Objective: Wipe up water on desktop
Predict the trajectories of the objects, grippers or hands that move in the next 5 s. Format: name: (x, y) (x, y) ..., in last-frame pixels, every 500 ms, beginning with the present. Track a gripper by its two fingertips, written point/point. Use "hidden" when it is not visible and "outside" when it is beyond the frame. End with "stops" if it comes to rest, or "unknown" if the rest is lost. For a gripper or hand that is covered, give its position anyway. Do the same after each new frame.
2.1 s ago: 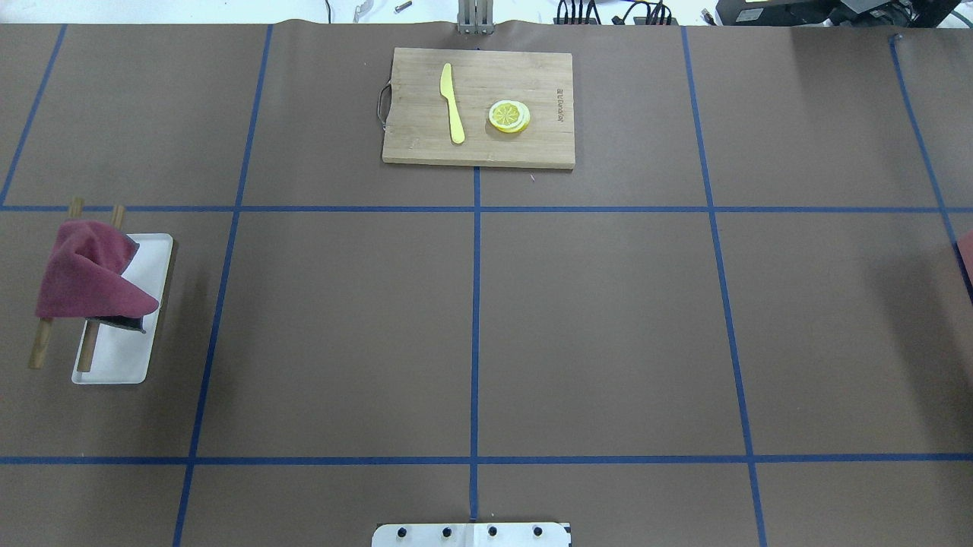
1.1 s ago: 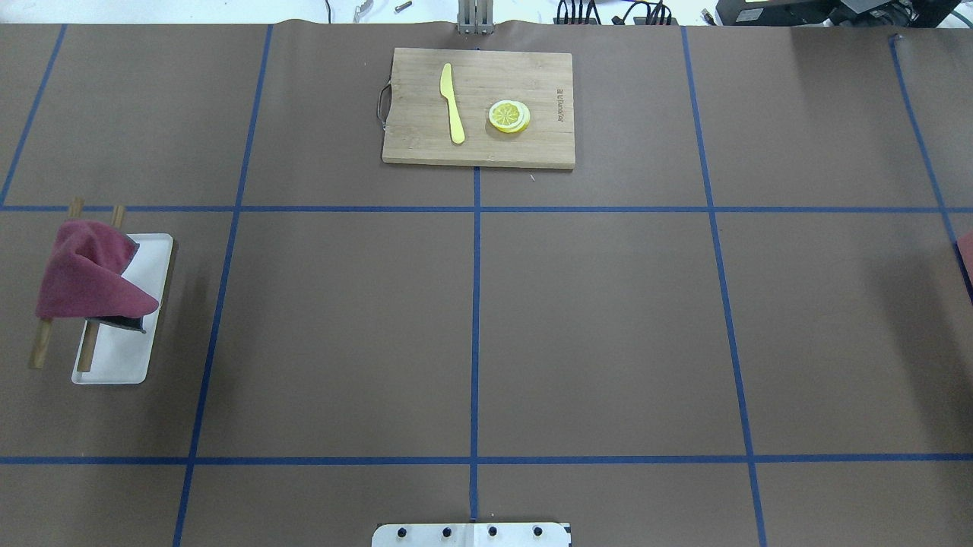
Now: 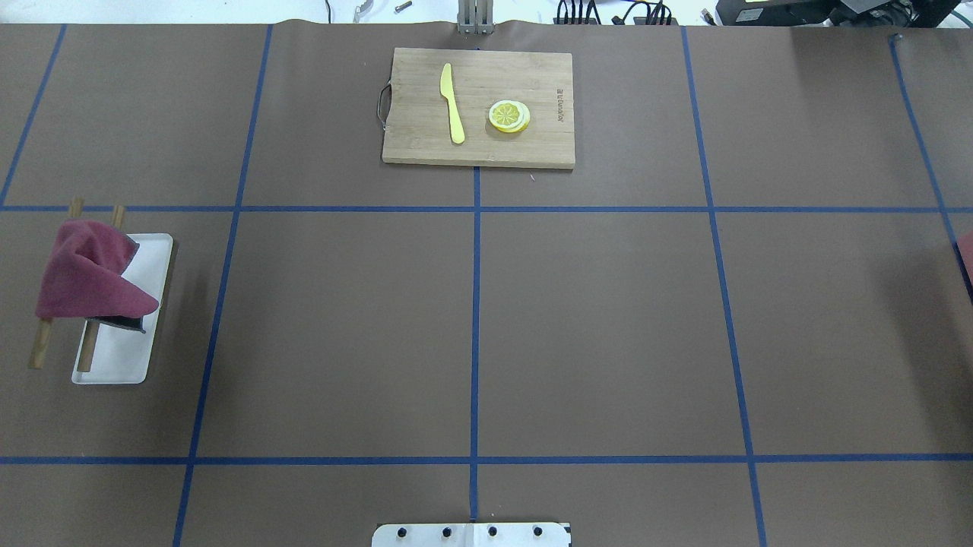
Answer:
robot's left gripper: outside outside outside outside (8, 205)/(73, 196) (55, 226)/(121, 205) (65, 241)/(133, 220) (84, 242)/(138, 230) (33, 254)/(102, 244) (39, 253)/(108, 244) (51, 251)/(103, 245)

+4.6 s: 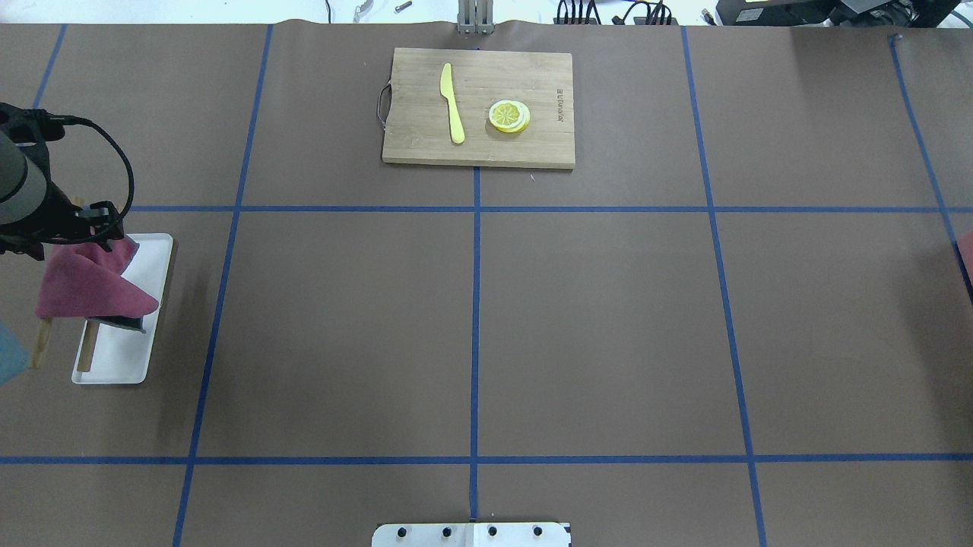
pink cloth: (91, 277) (91, 277) (91, 277) (91, 277) (91, 277) (91, 277) (93, 279) (155, 246) (228, 205) (331, 178) (426, 167)
robot's left gripper: (43, 252)/(109, 244) (48, 250)/(100, 244) (42, 244)/(87, 239) (44, 246)/(88, 240) (46, 247)/(90, 241) (50, 249)/(92, 244) (69, 251)/(85, 249) (96, 243)/(96, 243) (182, 185)/(182, 185) (298, 139)/(299, 139) (439, 134)/(439, 134)
robot's right gripper: outside outside outside outside outside outside outside outside outside outside (937, 188)/outside

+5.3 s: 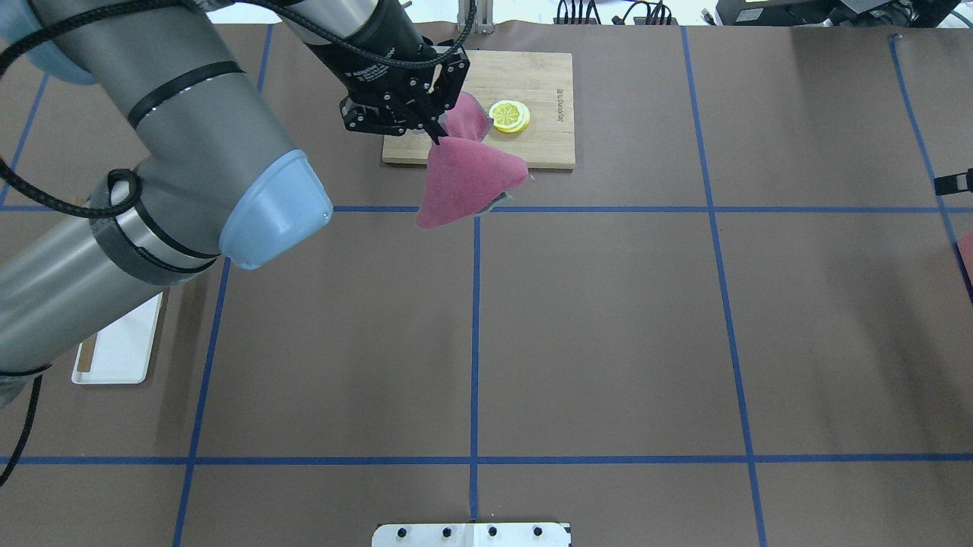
pink cloth: (468, 166) (510, 161) (508, 160) (506, 165) (505, 171) (505, 178) (505, 185) (505, 193) (513, 191) (535, 190) (637, 190)
robot's left gripper: (480, 130)/(481, 130) (503, 121)/(503, 121) (500, 121)/(500, 121) (497, 123)/(498, 122) (500, 133)/(500, 133) (507, 148)/(508, 147) (507, 149)/(508, 149) (507, 149)/(509, 148) (483, 146)/(523, 127) (427, 117)/(494, 80) (379, 102)/(444, 63)
robot's right gripper: (883, 166)/(923, 162) (736, 151)/(781, 151) (609, 143)/(660, 139) (539, 153)/(591, 134) (499, 181)/(551, 153) (490, 189)/(538, 162) (509, 184)/(520, 178) (512, 189)/(516, 187) (515, 191)/(519, 188) (555, 195)/(559, 192) (649, 191)/(653, 189)

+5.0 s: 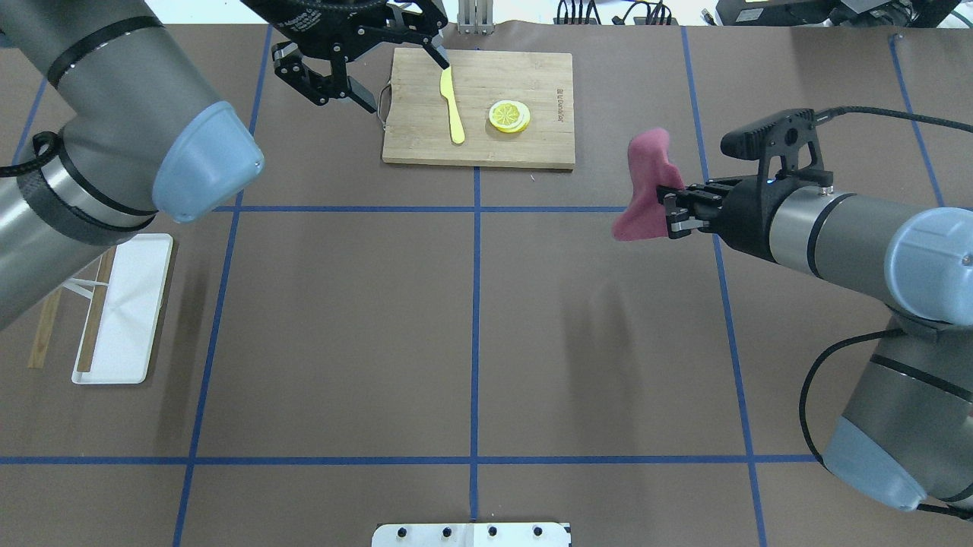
pink cloth: (648, 190) (676, 229) (594, 278) (576, 307) (631, 315) (689, 305) (648, 298) (582, 301) (551, 305) (631, 297) (683, 301)
robot's left gripper: (375, 103)/(440, 64) (325, 105)/(387, 70) (288, 103)/(350, 72) (278, 104)/(341, 72) (277, 104)/(342, 71) (277, 103)/(342, 71) (276, 103)/(341, 71) (275, 103)/(340, 70) (239, 98)/(303, 68) (121, 75)/(185, 63) outside/(65, 81)
robot's right gripper: (656, 193)/(660, 191) (683, 225)/(687, 224) (590, 272)/(594, 272) (575, 307)/(579, 308) (652, 313)/(656, 312) (724, 299)/(728, 299) (664, 285)/(668, 285) (573, 303)/(577, 303) (555, 301)/(559, 301) (643, 293)/(647, 292) (708, 293)/(712, 293)

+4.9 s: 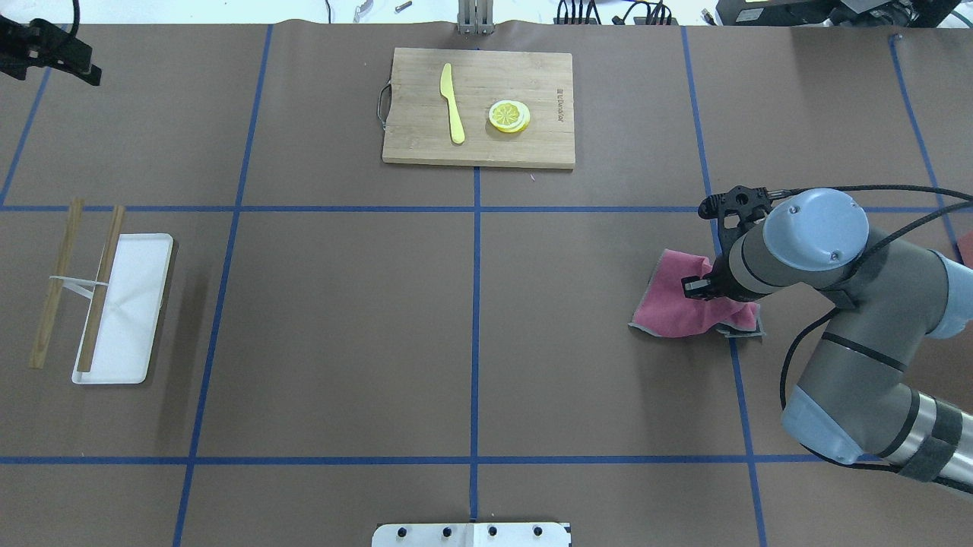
pink cloth: (696, 299) (629, 308) (590, 313) (608, 309) (783, 271) (925, 256) hidden hidden hidden hidden hidden
robot's left gripper: (22, 72)/(91, 78) outside outside outside outside outside outside outside outside outside outside
robot's right gripper: (703, 293)/(707, 292) (677, 295)/(681, 294) (571, 315)/(575, 315) (606, 302)/(610, 302) (777, 260)/(781, 259) (971, 244)/outside outside outside outside outside outside

